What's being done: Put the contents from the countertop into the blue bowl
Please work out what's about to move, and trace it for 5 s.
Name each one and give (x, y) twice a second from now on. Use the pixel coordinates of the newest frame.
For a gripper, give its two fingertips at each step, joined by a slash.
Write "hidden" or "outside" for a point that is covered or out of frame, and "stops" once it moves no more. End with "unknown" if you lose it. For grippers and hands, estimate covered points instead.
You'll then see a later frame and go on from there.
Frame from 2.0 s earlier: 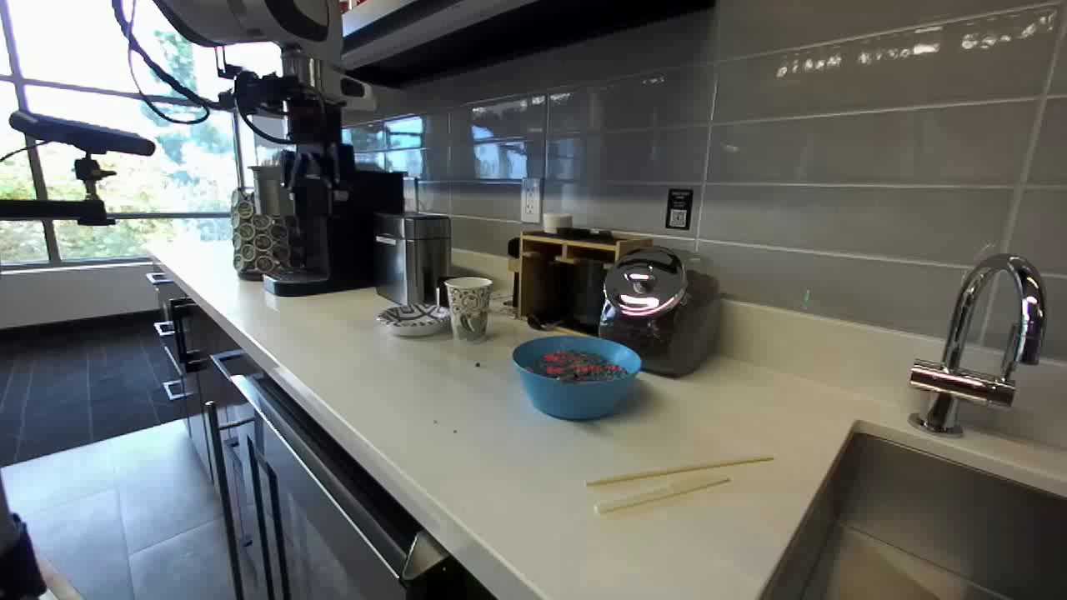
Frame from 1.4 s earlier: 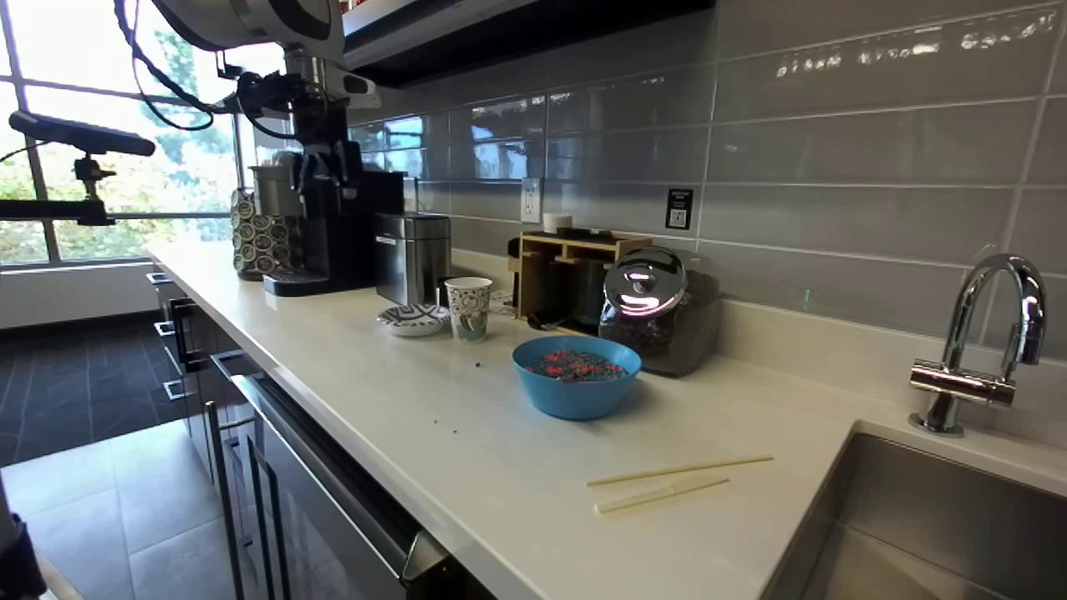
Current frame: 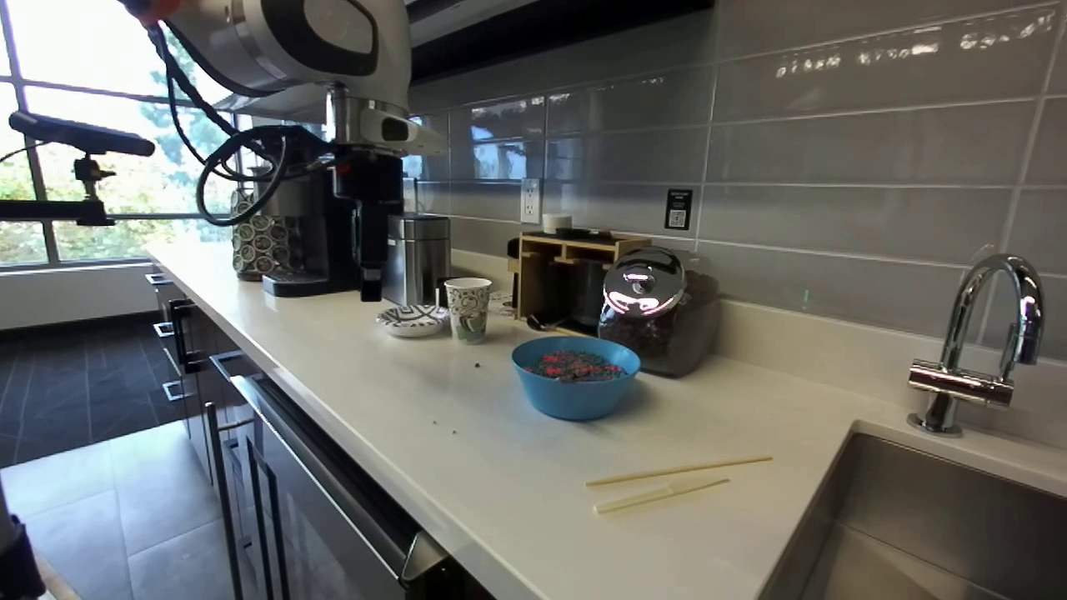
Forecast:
gripper: (376, 301)/(369, 292) (377, 302)/(371, 292) (417, 320)/(411, 305) (438, 360)/(437, 338) (448, 400)/(449, 375) (447, 425)/(450, 401) (457, 435)/(459, 415) (456, 437)/(456, 422) (456, 432)/(456, 427) (459, 431)/(459, 431) (457, 419)/(457, 419)

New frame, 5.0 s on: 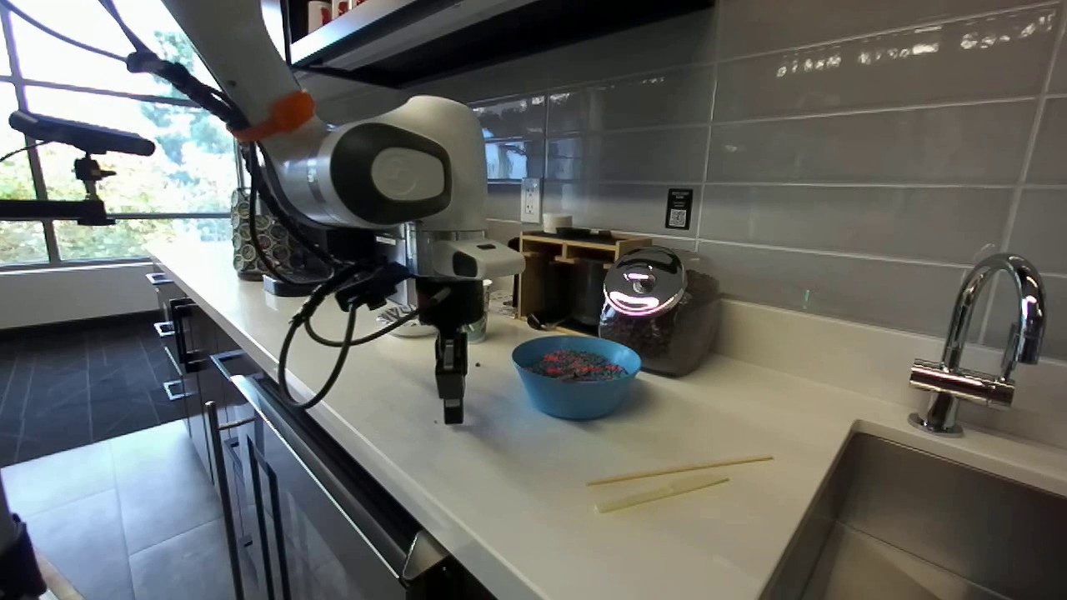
gripper: (457, 419)/(457, 419) (467, 378)/(467, 378) (510, 319)/(510, 319) (547, 325)/(547, 322) (537, 334)/(539, 314) (472, 341)/(476, 324) (438, 376)/(439, 361) (444, 389)/(441, 373) (449, 401)/(444, 385) (441, 419)/(437, 409) (436, 430)/(432, 420)

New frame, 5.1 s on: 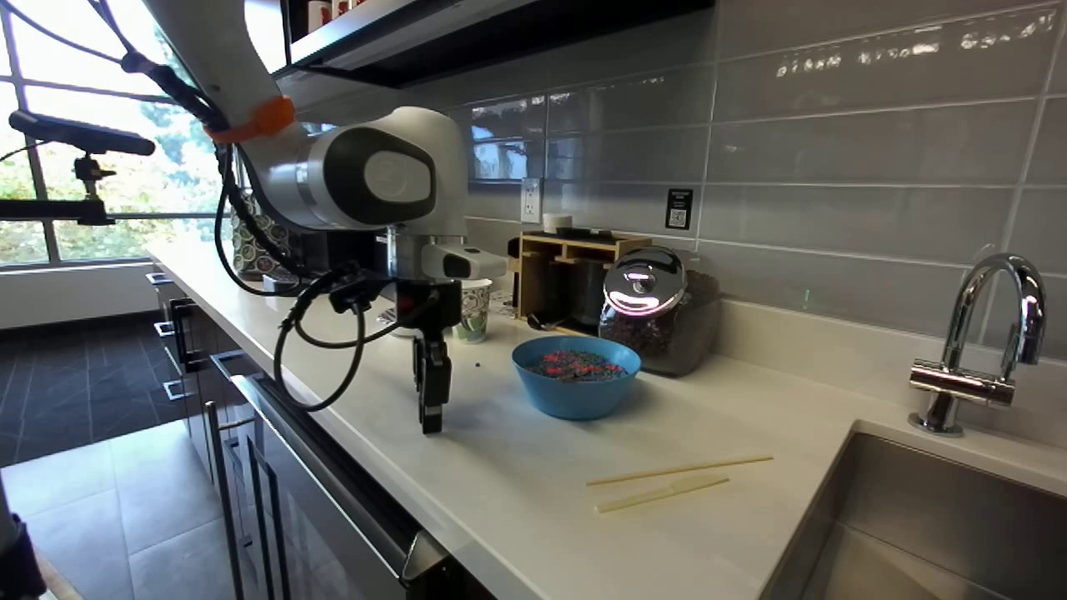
gripper: (435, 429)/(431, 420) (434, 426)/(432, 422) (433, 424)/(433, 424) (446, 389)/(446, 389) (479, 342)/(479, 342) (525, 315)/(525, 315) (547, 327)/(548, 317) (540, 318)/(542, 291) (542, 323)/(545, 292) (542, 316)/(542, 292) (573, 280)/(557, 271)

